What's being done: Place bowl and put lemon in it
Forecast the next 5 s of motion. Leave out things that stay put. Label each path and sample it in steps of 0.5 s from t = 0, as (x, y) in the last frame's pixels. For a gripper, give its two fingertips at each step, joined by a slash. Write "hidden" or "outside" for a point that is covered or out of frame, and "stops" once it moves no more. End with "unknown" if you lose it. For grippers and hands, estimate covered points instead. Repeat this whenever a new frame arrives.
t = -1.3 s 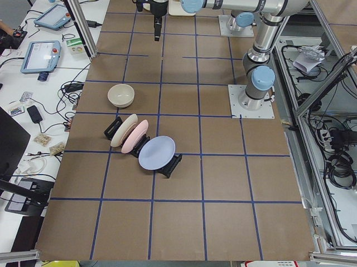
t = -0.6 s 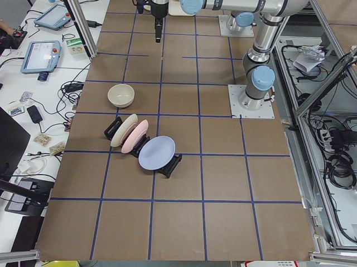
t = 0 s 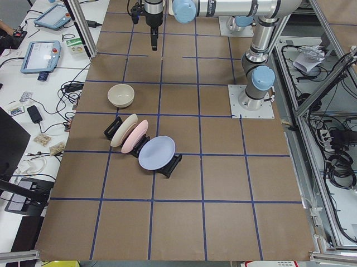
cream bowl: (121, 95) (121, 95) (121, 95) (121, 95) (121, 95) (121, 95) (123, 87) (132, 69) (147, 56) (157, 48) (157, 49)
robot's left gripper: (155, 51)/(155, 39) (136, 80)/(138, 67) (120, 100)/(123, 87) (115, 108)/(118, 96) (119, 111)/(121, 101) (121, 106)/(121, 106) (121, 101)/(121, 101) (132, 76)/(132, 76) (148, 60)/(148, 60) (157, 58)/(157, 58) (159, 58)/(159, 58)
robot's right gripper: outside outside outside outside outside (153, 3)/outside (153, 5)/outside (153, 0)/outside outside outside (153, 1)/outside

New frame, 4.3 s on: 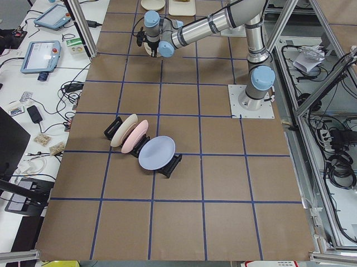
yellow lemon: hidden hidden hidden hidden (155, 31) (156, 37) (159, 44) (160, 50) stops
robot's left gripper: (155, 57)/(155, 57) (159, 58)/(159, 58) (156, 60)/(157, 52) (155, 53)/(157, 42) (164, 45)/(166, 34) stops
robot's right gripper: outside outside (153, 8)/(155, 3) (152, 17)/(154, 12) (153, 32)/(154, 27) (156, 46)/(157, 41) (158, 51)/(159, 46) (158, 52)/(159, 46) (152, 35)/(155, 28) outside outside

